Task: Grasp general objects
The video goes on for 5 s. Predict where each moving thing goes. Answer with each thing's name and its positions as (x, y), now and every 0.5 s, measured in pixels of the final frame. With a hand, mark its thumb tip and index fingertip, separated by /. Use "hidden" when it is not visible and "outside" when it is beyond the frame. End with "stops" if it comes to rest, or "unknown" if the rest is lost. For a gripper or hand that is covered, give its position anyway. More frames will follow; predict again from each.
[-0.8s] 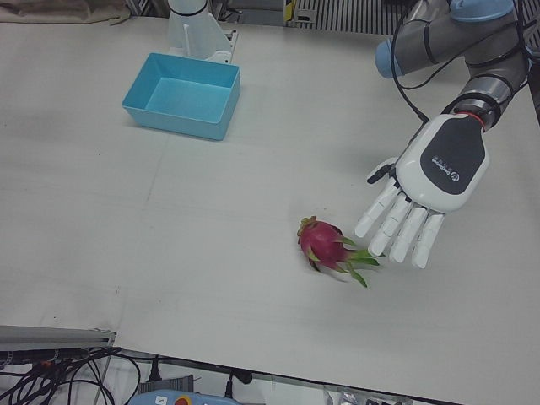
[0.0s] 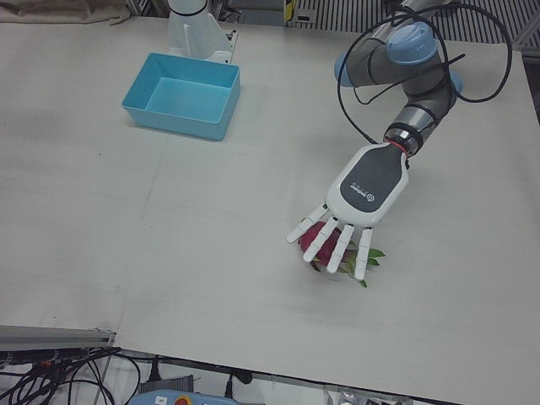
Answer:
pink dragon fruit: (328, 247) (328, 247) (328, 247) (328, 247) (328, 247) (327, 248) (327, 248) (312, 238) (266, 205) (209, 163) (171, 118)
white five-fingered robot hand: (339, 198)/(289, 240) (334, 204)/(286, 245) (330, 209)/(285, 250) (328, 214)/(286, 256) (327, 219)/(289, 259) (325, 222)/(297, 261) (324, 225)/(305, 262) (309, 218)/(292, 254) (268, 185)/(244, 221) (219, 144)/(185, 179) (185, 100)/(146, 132)

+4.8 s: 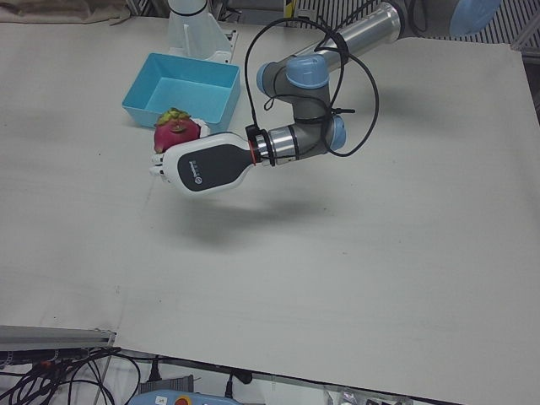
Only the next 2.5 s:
pink dragon fruit: (179, 141) (161, 93) (144, 45) (146, 38) (163, 62) (180, 87)
white five-fingered robot hand: (193, 122)/(154, 158) (177, 76)/(136, 105) (161, 30)/(118, 52) (162, 13)/(113, 31) (176, 18)/(118, 34) (191, 23)/(123, 38)

